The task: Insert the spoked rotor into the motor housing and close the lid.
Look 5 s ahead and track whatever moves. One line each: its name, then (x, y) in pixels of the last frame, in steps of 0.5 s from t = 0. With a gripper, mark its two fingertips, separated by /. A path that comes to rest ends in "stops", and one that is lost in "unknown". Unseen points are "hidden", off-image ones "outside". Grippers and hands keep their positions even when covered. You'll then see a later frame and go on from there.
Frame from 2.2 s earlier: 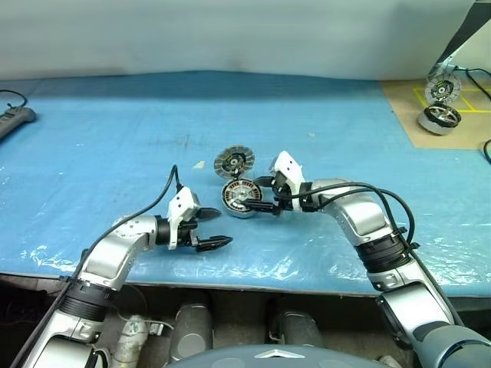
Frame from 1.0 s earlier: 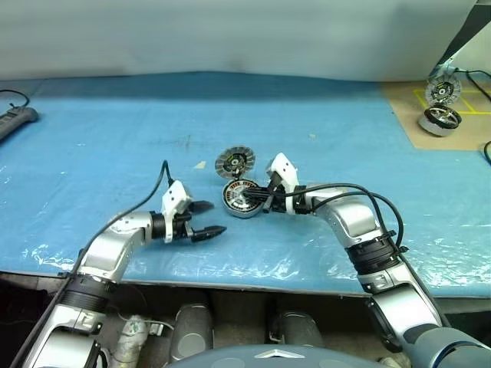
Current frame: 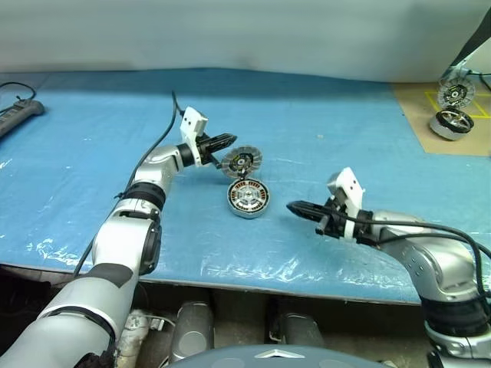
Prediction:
round silver motor lid: (242, 162) (247, 173) (250, 190) (249, 196) (246, 195) stops
left gripper: (237, 137)/(234, 136) (259, 163)/(257, 160) (267, 185)/(265, 182) (252, 190)/(251, 187) (225, 188)/(223, 185) (214, 213)/(212, 211) (212, 218)/(209, 216) (211, 218)/(209, 217) (213, 221)/(211, 219) stops
right gripper: (286, 205)/(290, 203) (299, 212)/(302, 210) (296, 211)/(300, 209) (283, 201)/(288, 196) (255, 188)/(264, 175) (238, 199)/(252, 175) (234, 204)/(246, 179) (232, 204)/(245, 180) (235, 201)/(245, 180) stops

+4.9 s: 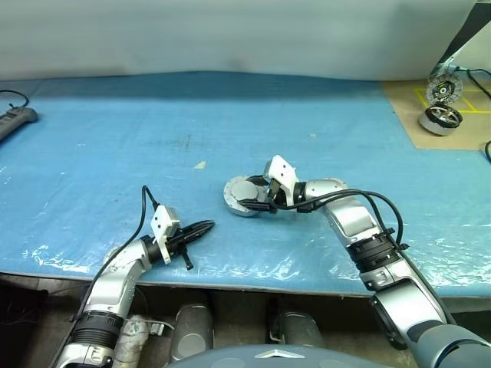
silver motor housing: (244, 197) (248, 198) (250, 196) (250, 196) (250, 197) (251, 198) (251, 199) (255, 200) (254, 204) stops
round silver motor lid: (244, 193) (248, 194) (251, 193) (250, 193) (250, 194) (251, 195) (251, 196) (255, 196) stops
left gripper: (215, 223)/(213, 222) (217, 226)/(215, 225) (213, 222)/(211, 220) (196, 203)/(194, 202) (200, 207)/(198, 204) (205, 204)/(203, 202) (218, 205)/(216, 203) (268, 151)/(266, 150) (264, 161)/(261, 159) (252, 174)/(249, 172) (248, 186)/(246, 184)
right gripper: (237, 202)/(246, 179) (242, 200)/(250, 179) (244, 200)/(252, 178) (243, 202)/(252, 179) (243, 202)/(252, 179) (243, 203)/(252, 181) (243, 203)/(254, 182) (247, 202)/(258, 181) (246, 206)/(257, 186) stops

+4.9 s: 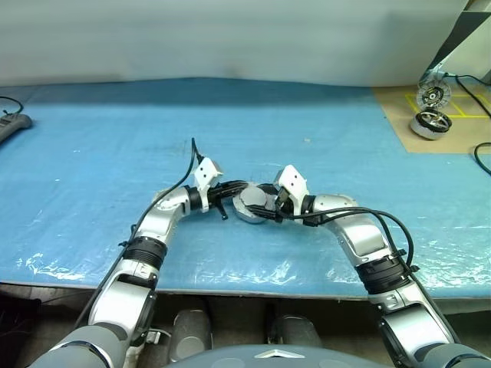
silver motor housing: (254, 204) (254, 204) (254, 204) (253, 205) (256, 205) (265, 205) (266, 204) (264, 202) (263, 201) (266, 185) (276, 149)
round silver motor lid: (254, 200) (254, 200) (254, 200) (253, 202) (256, 202) (265, 201) (267, 201) (265, 199) (263, 198) (266, 182) (276, 146)
left gripper: (249, 185)/(246, 182) (247, 192)/(245, 190) (246, 194)/(245, 192) (240, 197)/(238, 195) (242, 198)/(240, 195) (250, 201)/(248, 199) (252, 201)/(250, 198) (250, 200)/(247, 198) (248, 201)/(245, 198) (243, 191)/(240, 190) (233, 169)/(229, 172)
right gripper: (245, 207)/(256, 186) (246, 207)/(257, 186) (246, 208)/(257, 187) (245, 209)/(256, 188) (247, 209)/(259, 188) (253, 191)/(270, 173) (281, 161)/(296, 159) (272, 182)/(280, 187) (264, 200)/(267, 212) (267, 184)/(270, 198) (280, 147)/(280, 163)

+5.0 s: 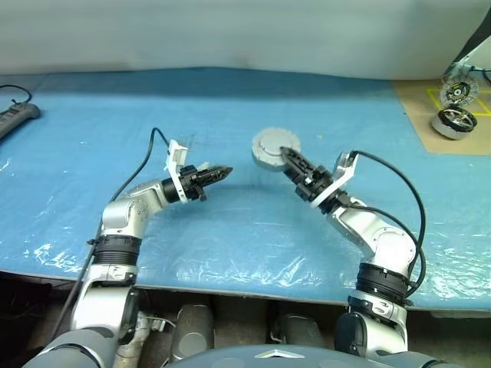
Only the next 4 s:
silver motor housing: (276, 149) (267, 144) (264, 147) (264, 152) (262, 154) (236, 135) (203, 149) (193, 155) (193, 155)
round silver motor lid: (276, 146) (267, 141) (264, 144) (264, 149) (262, 153) (236, 133) (203, 147) (193, 152) (193, 152)
left gripper: (233, 169)/(229, 172) (239, 146)/(236, 156) (262, 131)/(258, 149) (270, 133)/(265, 150) (266, 136)/(262, 152) (237, 117)/(234, 133) (206, 134)/(204, 149) (181, 133)/(182, 153) (212, 149)/(184, 140)
right gripper: (280, 147)/(280, 163) (272, 142)/(272, 159) (268, 145)/(269, 161) (268, 149)/(270, 165) (265, 149)/(268, 165) (268, 139)/(271, 156) (275, 163)/(287, 166) (269, 166)/(282, 169) (303, 161)/(338, 152)

